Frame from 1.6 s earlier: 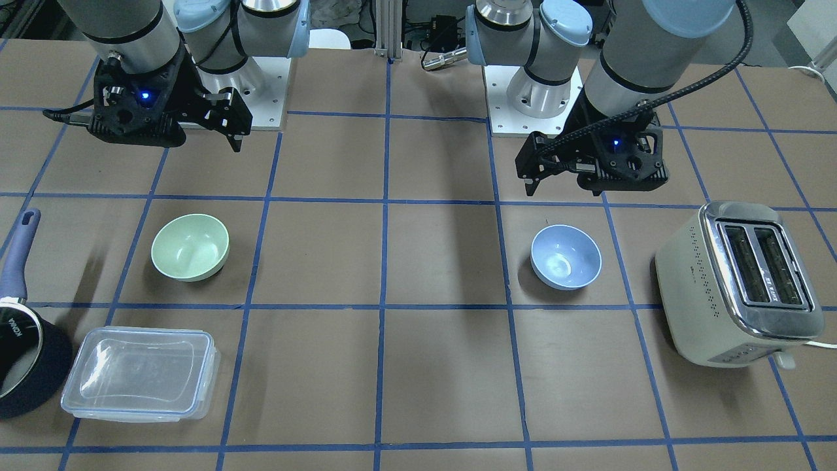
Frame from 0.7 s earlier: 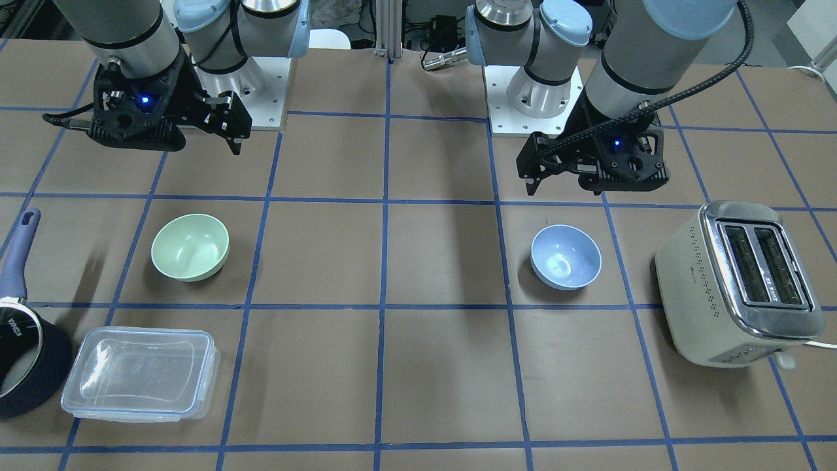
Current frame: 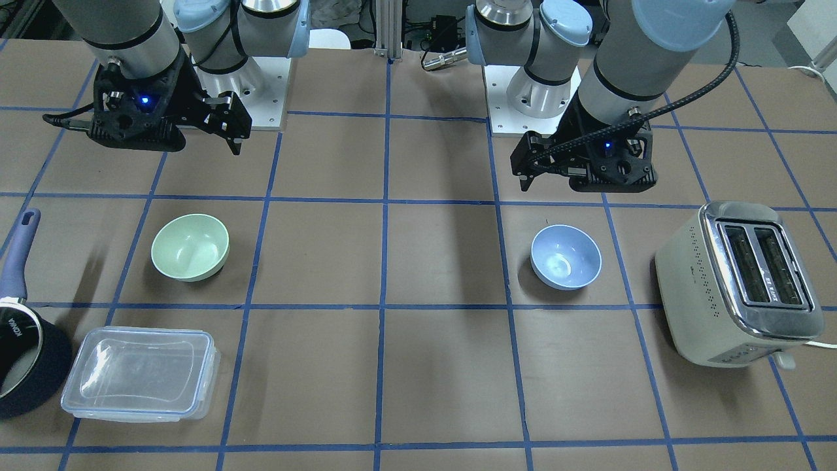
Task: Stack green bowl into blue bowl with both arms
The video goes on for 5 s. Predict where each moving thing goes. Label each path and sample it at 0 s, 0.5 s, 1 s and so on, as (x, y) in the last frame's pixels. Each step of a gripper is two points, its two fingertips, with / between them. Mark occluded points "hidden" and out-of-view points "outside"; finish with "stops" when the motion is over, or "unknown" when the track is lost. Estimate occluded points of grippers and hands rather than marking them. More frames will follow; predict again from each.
blue bowl: (566, 256) (566, 256) (566, 256) (566, 256) (566, 256) (566, 256) (566, 256) (566, 256) (566, 256) (557, 261) (536, 269)
robot's left gripper: (583, 188)/(526, 188) (582, 185)/(525, 185) (583, 185)/(526, 184) (582, 185)/(525, 184) (588, 189)/(531, 189) (605, 204)/(553, 208) (609, 226)/(564, 235) (609, 241)/(567, 250) (605, 251)/(565, 257) (598, 261)/(565, 266) (590, 268)/(587, 268)

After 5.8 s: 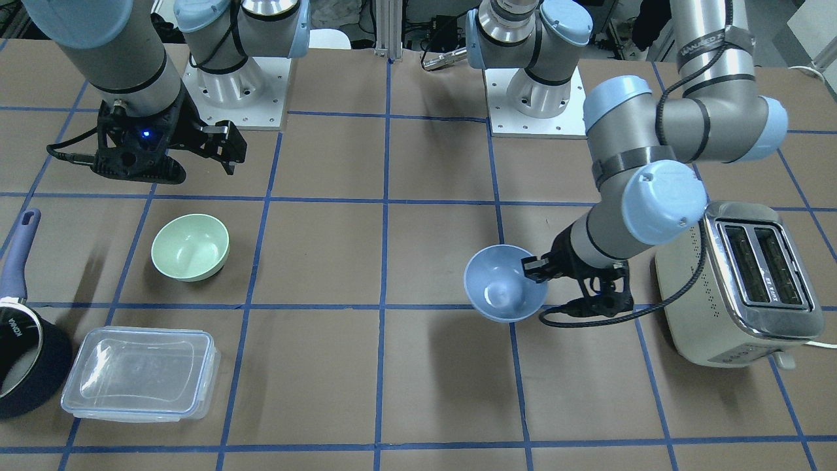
blue bowl: (505, 283) (434, 286) (388, 288) stops
green bowl: (190, 247) (190, 247) (190, 247) (190, 247) (190, 247) (190, 247) (190, 247) (187, 248) (177, 247) (158, 244) (189, 252)
robot's left gripper: (536, 282)/(534, 282) (447, 288)/(444, 288) (418, 289)/(416, 289) (423, 286)/(404, 287) (515, 276)/(461, 276) (596, 258)/(538, 258) (607, 255)/(549, 255) (607, 254)/(548, 255) (607, 252)/(549, 252) (616, 250)/(557, 250) (646, 247)/(586, 245)
robot's right gripper: (230, 169)/(167, 163) (227, 170)/(163, 164) (226, 170)/(163, 164) (227, 171)/(165, 165) (228, 211)/(165, 205) (240, 245)/(185, 238) (247, 250)/(198, 242) (246, 250)/(201, 242) (222, 246)/(215, 245) (208, 244)/(206, 244) (224, 247)/(221, 246)

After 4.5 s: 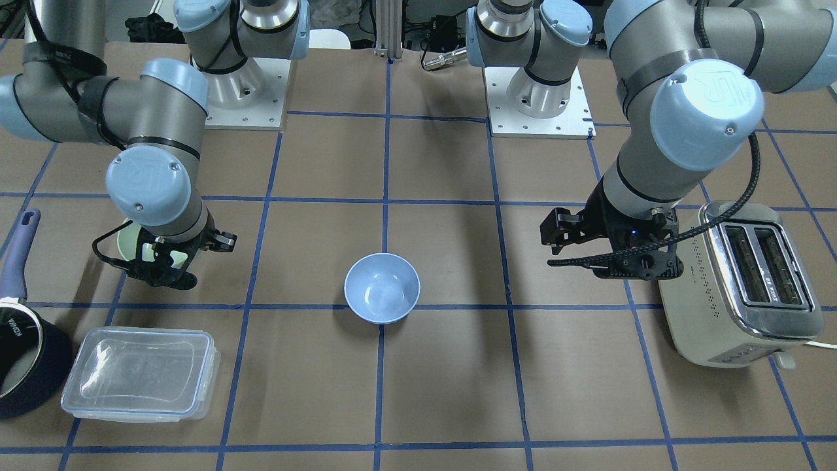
green bowl: (157, 243) (191, 253) (268, 258) (349, 263) (364, 273) (376, 281) stops
robot's left gripper: (618, 250)/(558, 250) (647, 246)/(587, 245) (646, 245)/(587, 243) (641, 244)/(582, 242) (634, 243)/(576, 241) (635, 243)/(577, 241) (639, 239)/(580, 238) (624, 228)/(565, 230) (587, 205)/(528, 206) (573, 170)/(514, 168) (569, 165)/(511, 163)
robot's right gripper: (207, 244)/(204, 244) (229, 248)/(226, 247) (331, 268)/(328, 267) (390, 274)/(388, 274) (406, 274)/(404, 273) (416, 276)/(396, 268) (420, 274)/(370, 257) (346, 246)/(284, 238) (274, 201)/(205, 201) (251, 173)/(183, 173) (249, 160)/(183, 159)

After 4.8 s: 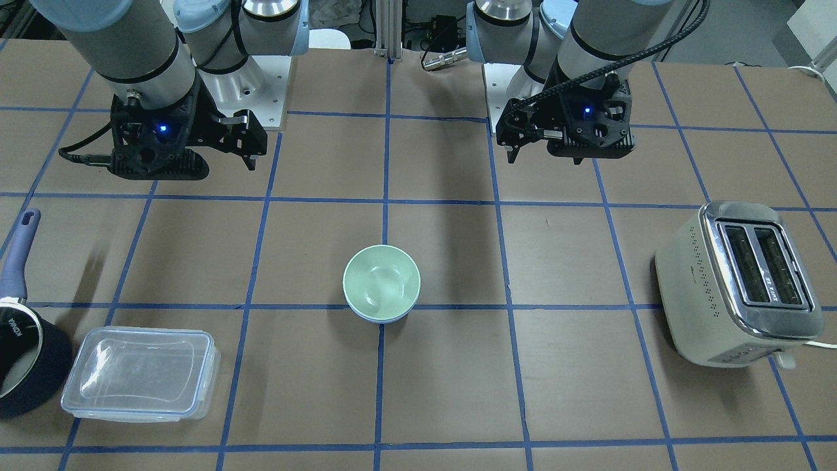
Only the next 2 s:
robot's left gripper: (571, 163)/(513, 161) (564, 172)/(506, 170) (563, 179)/(504, 177) (565, 174)/(505, 172) (565, 169)/(506, 167)
robot's right gripper: (251, 165)/(185, 165) (247, 154)/(181, 150) (247, 151)/(181, 146) (250, 154)/(185, 150) (252, 157)/(188, 153)

